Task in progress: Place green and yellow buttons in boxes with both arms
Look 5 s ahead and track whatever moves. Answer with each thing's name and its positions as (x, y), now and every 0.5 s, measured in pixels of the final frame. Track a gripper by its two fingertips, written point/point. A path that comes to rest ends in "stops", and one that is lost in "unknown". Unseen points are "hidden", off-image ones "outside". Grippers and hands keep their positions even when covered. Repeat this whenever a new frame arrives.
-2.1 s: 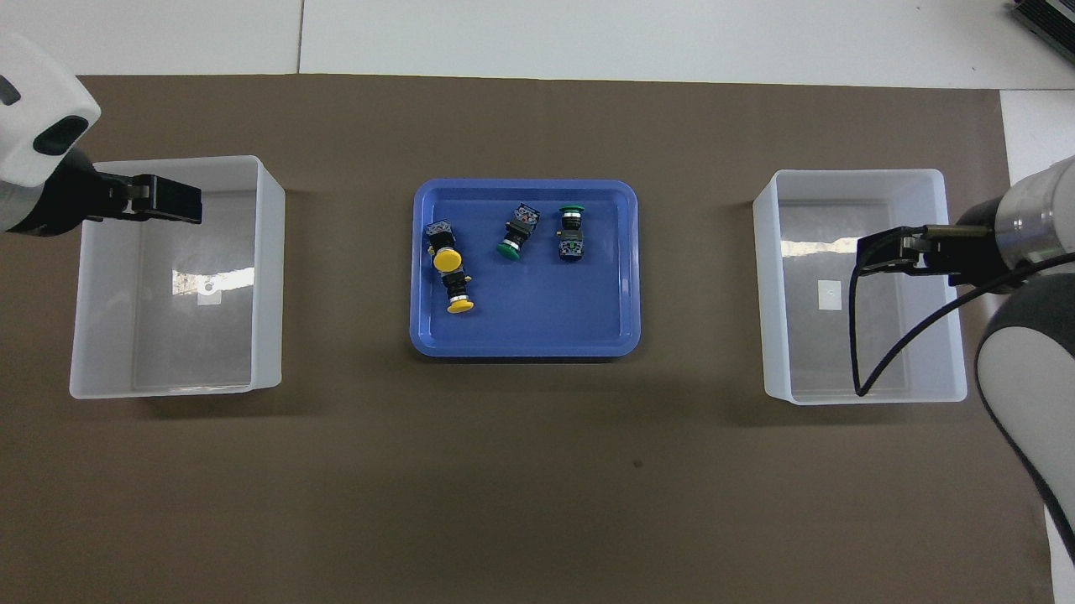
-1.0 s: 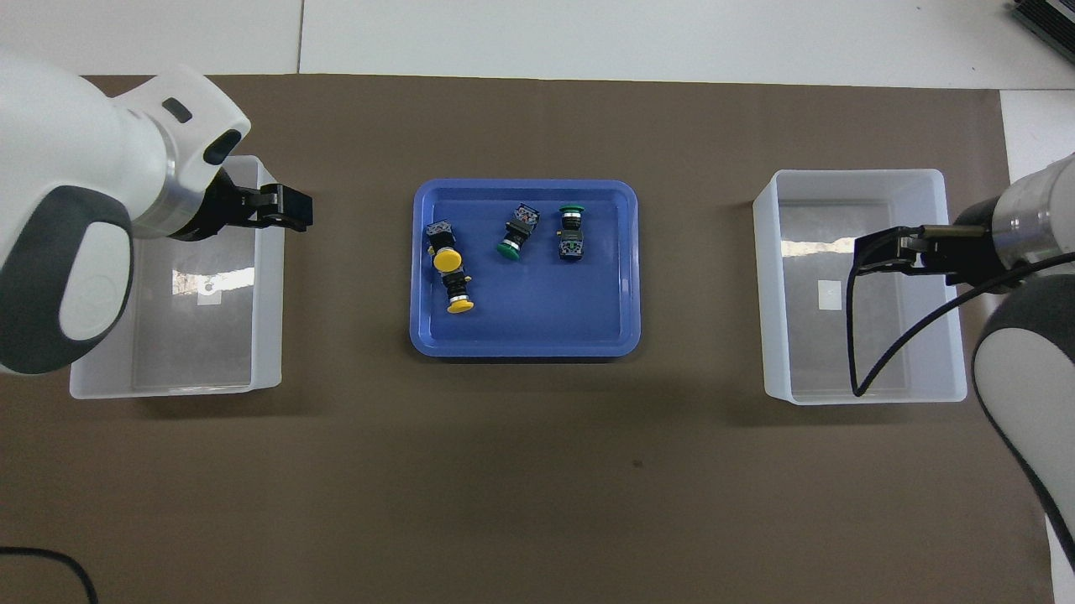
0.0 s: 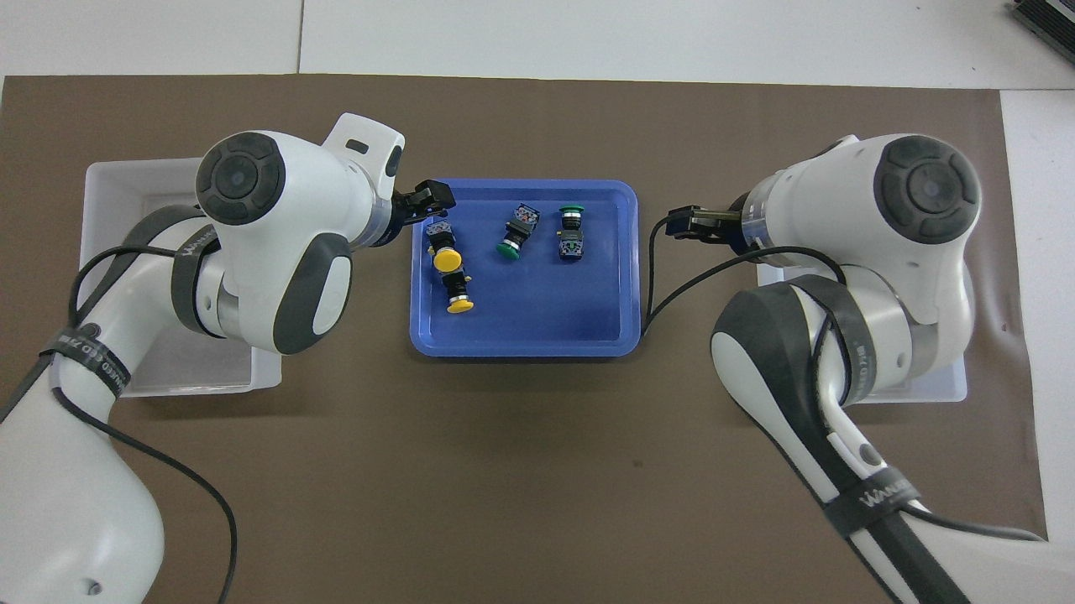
yellow push button: (443, 247) (443, 247) (445, 247) (450, 246) (455, 243) (453, 234) (452, 225) (412, 215) (310, 195) (216, 196) (185, 195)
green push button: (571, 233) (571, 233) (571, 233) (571, 233) (573, 232) (622, 206) (671, 180) (738, 204) (855, 264) (876, 302) (876, 311)
robot's left gripper: (439, 206)/(382, 233) (455, 202)/(406, 230) (467, 215)/(422, 240) (468, 229)/(430, 249) (462, 233)/(439, 245) (462, 233)/(439, 245) (459, 217)/(436, 229) (416, 187)/(391, 202) (320, 190)/(292, 200) (232, 192)/(202, 195) (201, 194)/(171, 190)
robot's right gripper: (749, 239)/(681, 229) (683, 219)/(619, 215) (632, 229)/(572, 228) (613, 236)/(555, 237) (602, 244)/(548, 246) (587, 244)/(563, 245) (677, 202)/(649, 199) (796, 245)/(767, 239) (882, 288)/(854, 285) (895, 324)/(869, 322) (914, 324)/(858, 321)

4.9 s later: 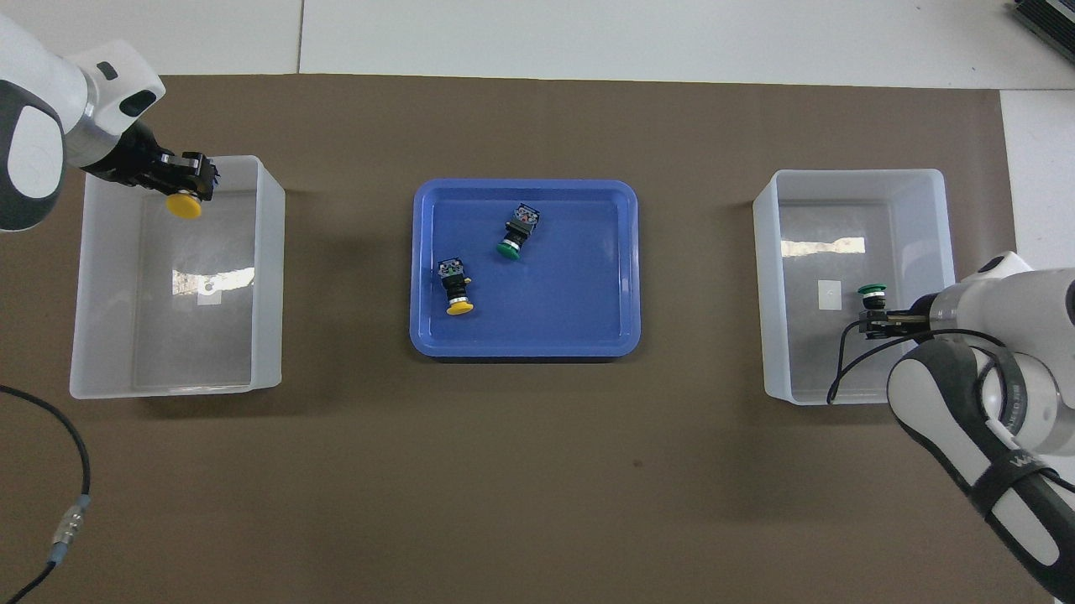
yellow push button: (183, 193) (196, 209) (219, 242) (232, 250) (235, 252) (235, 252) (235, 252) hidden hidden (235, 252) (235, 252)
green push button: (519, 232) (519, 232) (519, 232) (519, 232) (519, 232) (519, 232) (519, 232) (519, 232) (521, 232) (522, 233) (606, 216)
robot's left gripper: (198, 191)/(168, 187) (220, 220)/(192, 216) (233, 242)/(206, 239) (244, 251)/(215, 248) (229, 226)/(166, 218) (215, 207)/(144, 199) (317, 208)/(251, 213) (394, 230)/(345, 242) (440, 249)/(397, 263) (446, 250)/(406, 264) (448, 252)/(409, 265)
robot's right gripper: (908, 326)/(859, 323) (951, 285)/(883, 283) (830, 229)/(762, 227) (701, 200)/(638, 188) (627, 203)/(566, 189) (584, 211)/(527, 195) (576, 214)/(520, 198) (567, 214)/(512, 199) (552, 229)/(503, 216) (543, 216)/(519, 210) (639, 171)/(612, 160)

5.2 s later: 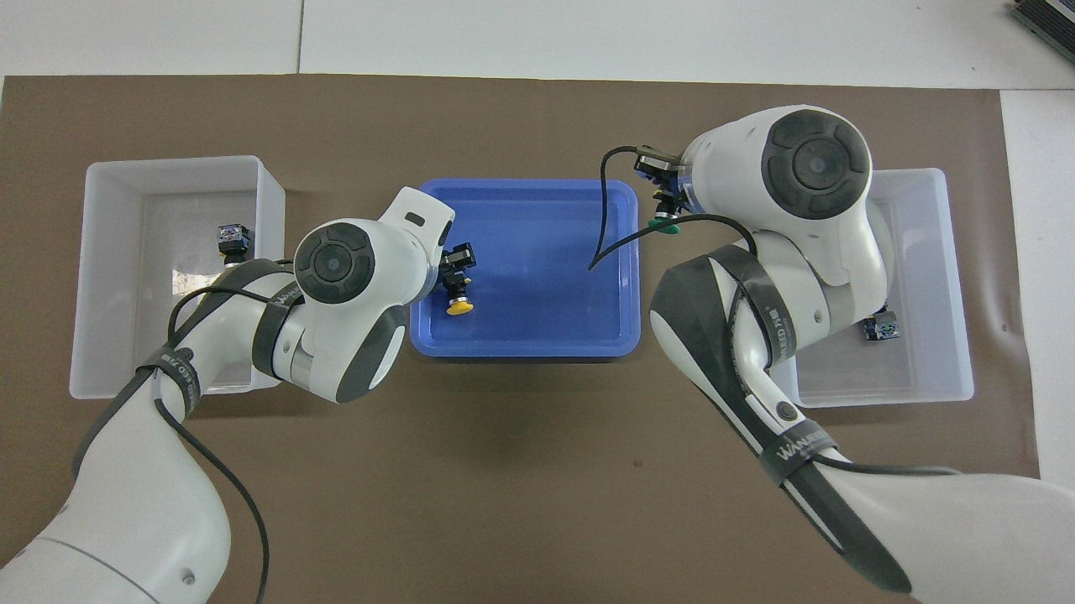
yellow push button: (455, 287) (458, 287) (459, 285) (391, 250) (317, 214) (232, 209) (173, 222) (174, 239) (179, 246) stops
green push button: (667, 203) (827, 247) (878, 305) (864, 316) (852, 320) stops
robot's left gripper: (458, 258)/(420, 272) (475, 278)/(442, 288) (472, 278)/(446, 286) (430, 230)/(402, 241) (294, 203)/(261, 210) (202, 200)/(169, 201) (201, 228)/(171, 228) (183, 242)/(154, 242) (196, 237)/(138, 236) (182, 210)/(114, 204) (226, 226)/(150, 221)
robot's right gripper: (687, 185)/(660, 174) (845, 228)/(813, 226) (894, 285)/(865, 286) (861, 303)/(836, 308) (857, 303)/(832, 307) (858, 303)/(831, 307) (873, 297)/(827, 304) (942, 243)/(871, 241) (983, 221)/(901, 217) (957, 259)/(867, 258) (967, 261)/(877, 259)

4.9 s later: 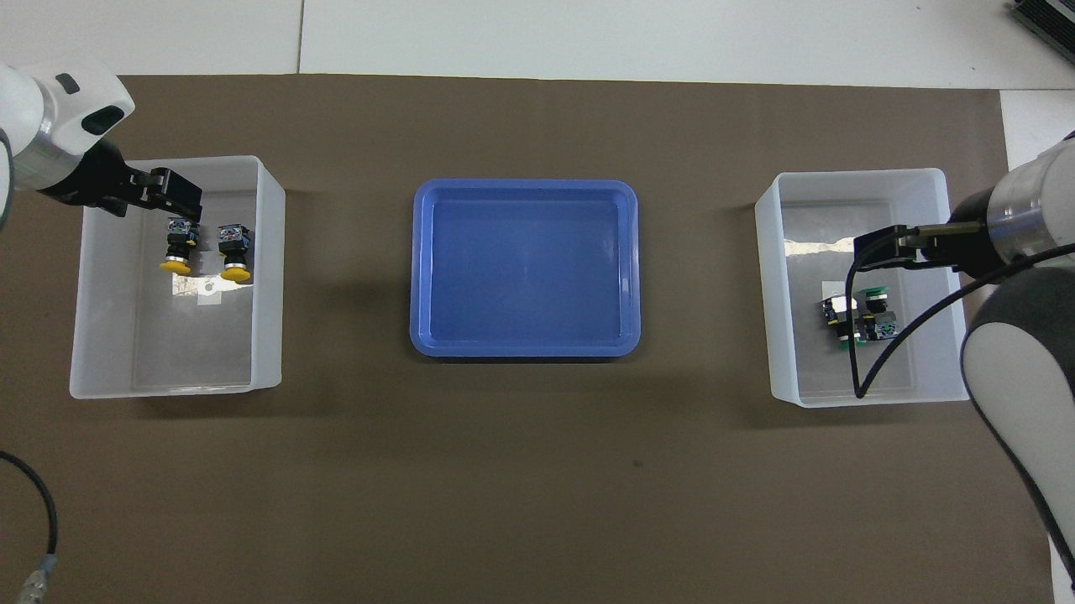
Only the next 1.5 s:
robot's left gripper: (224, 224)/(149, 219) (189, 231)/(101, 224) (213, 226)/(126, 219) (212, 232)/(125, 225)
robot's right gripper: (965, 261)/(876, 259) (971, 260)/(881, 257) (976, 262)/(886, 259) (996, 270)/(905, 265)

